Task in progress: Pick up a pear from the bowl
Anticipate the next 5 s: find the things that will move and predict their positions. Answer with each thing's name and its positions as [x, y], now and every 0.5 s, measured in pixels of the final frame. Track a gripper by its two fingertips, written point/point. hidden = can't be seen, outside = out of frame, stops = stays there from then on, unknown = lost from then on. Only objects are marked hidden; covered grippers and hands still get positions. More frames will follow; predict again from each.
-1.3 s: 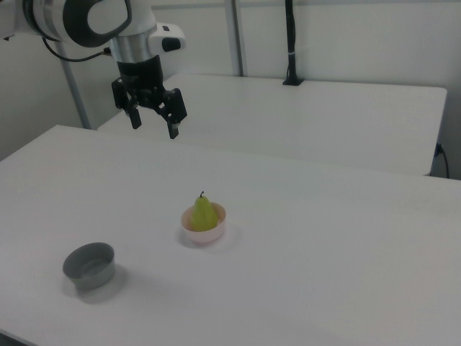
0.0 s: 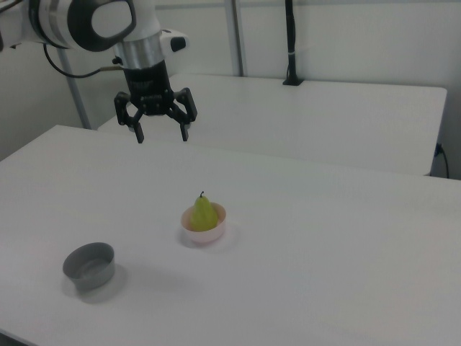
green pear: [204, 216] [204, 216] [204, 216] [203, 212] [200, 201] [198, 190] [198, 183] [205, 182] [212, 181] [231, 206] [262, 253]
gripper: [185, 138]/[144, 140] [202, 163]/[164, 165] [215, 192]/[180, 194] [214, 208]/[184, 210] [210, 211]/[191, 211] [210, 202]/[191, 203] [204, 171]/[184, 171] [183, 144]/[161, 142] [208, 157]/[182, 155] [251, 205]/[226, 202] [278, 253]/[254, 249]

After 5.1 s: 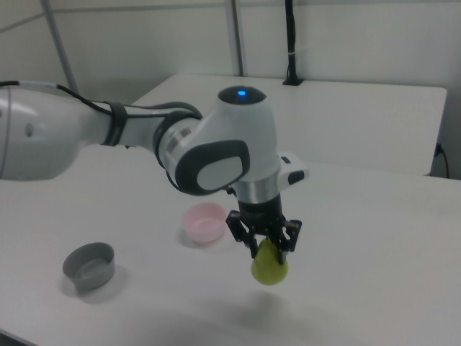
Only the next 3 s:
green pear: [269, 263] [276, 280] [280, 289] stops
gripper: [282, 260]/[258, 255] [292, 284]/[268, 279] [298, 284]/[265, 277] [298, 266]/[257, 258] [268, 215]/[226, 206] [221, 167]/[184, 155] [175, 131]/[142, 121]

